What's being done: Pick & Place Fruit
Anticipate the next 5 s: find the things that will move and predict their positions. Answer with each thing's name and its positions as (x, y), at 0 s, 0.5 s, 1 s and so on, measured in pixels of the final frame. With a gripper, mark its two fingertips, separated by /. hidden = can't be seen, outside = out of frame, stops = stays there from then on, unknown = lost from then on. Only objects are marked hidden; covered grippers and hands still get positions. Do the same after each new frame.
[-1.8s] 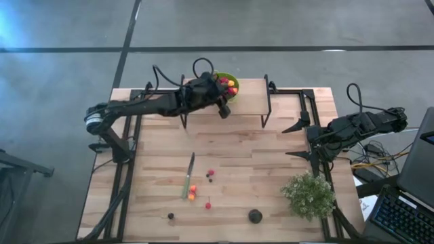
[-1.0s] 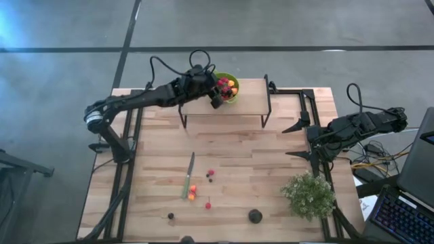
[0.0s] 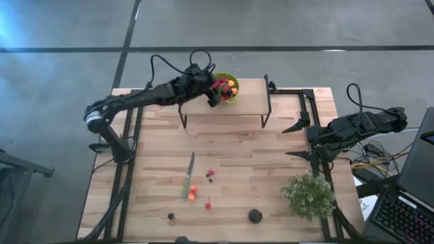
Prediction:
robot's left gripper: (213, 74)/(219, 83) (205, 78)/(210, 88) (205, 111)/(208, 121) (203, 153)/(202, 164) (192, 179)/(188, 190) (180, 195)/(175, 206) (172, 214)/(169, 226) (173, 218)/(171, 229) stops

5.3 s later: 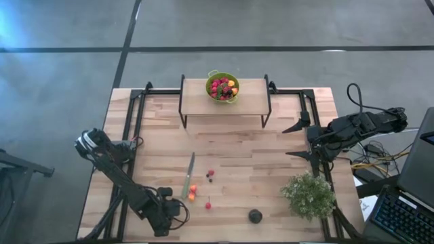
robot's left gripper: (175, 220)/(174, 226) (191, 208)/(191, 215) (213, 195)/(212, 201) (233, 156)/(234, 163) (235, 110)/(238, 116) (223, 78)/(227, 84) (223, 78)/(226, 83) (222, 77)/(226, 84) (220, 84)/(225, 91) (221, 108)/(224, 116) (216, 132)/(217, 141)

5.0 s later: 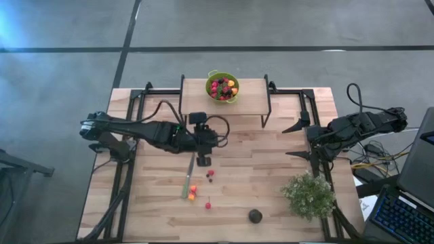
yellow-orange cherry: (191, 197) (191, 197) hidden hidden hidden hidden hidden hidden hidden hidden (226, 166)
robot's left gripper: (216, 132)/(217, 141) (207, 161)/(207, 170) (195, 182)/(193, 191) (196, 192)/(192, 199) (197, 199)/(192, 206) (197, 200)/(192, 207) (196, 200)/(192, 207) (196, 200)/(192, 207) (196, 203)/(193, 208) (210, 203)/(207, 209) (229, 161)/(230, 167)

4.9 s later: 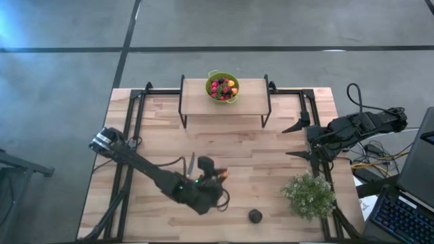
yellow-orange cherry: (224, 174) (234, 132) (230, 94) hidden hidden hidden (224, 89) stops
robot's left gripper: (227, 170)/(228, 176) (234, 127)/(237, 132) (227, 86)/(231, 90) (223, 77)/(227, 82) (223, 82)/(227, 87) (221, 82)/(227, 89) (218, 81)/(224, 88) (212, 84)/(218, 92) (213, 117)/(216, 126) (208, 160)/(206, 170) (200, 182)/(196, 190)

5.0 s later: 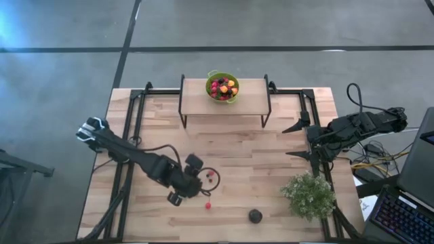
red-orange cherry: hidden hidden hidden hidden hidden hidden hidden (219, 178) (236, 154) (246, 124) hidden
robot's left gripper: (200, 182)/(196, 190) (198, 183)/(193, 191) (199, 187)/(194, 194) (201, 190)/(195, 197) (201, 191)/(196, 198) (200, 192)/(196, 197) (204, 192)/(200, 197) (228, 178)/(226, 184) (241, 151)/(242, 157) (246, 108)/(249, 114) (231, 79)/(235, 85)

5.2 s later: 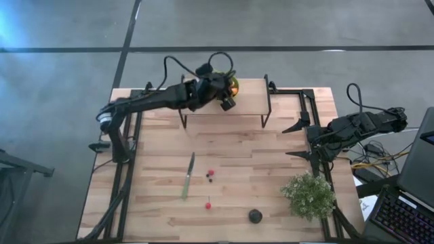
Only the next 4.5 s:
robot's left gripper: (225, 75)/(229, 81) (216, 74)/(220, 79) (215, 82)/(219, 87) (215, 83)/(219, 89) (214, 81)/(220, 89) (217, 77)/(223, 85) (216, 89)/(221, 98) (219, 111)/(223, 120) (218, 134)/(220, 145) (211, 153)/(213, 164)

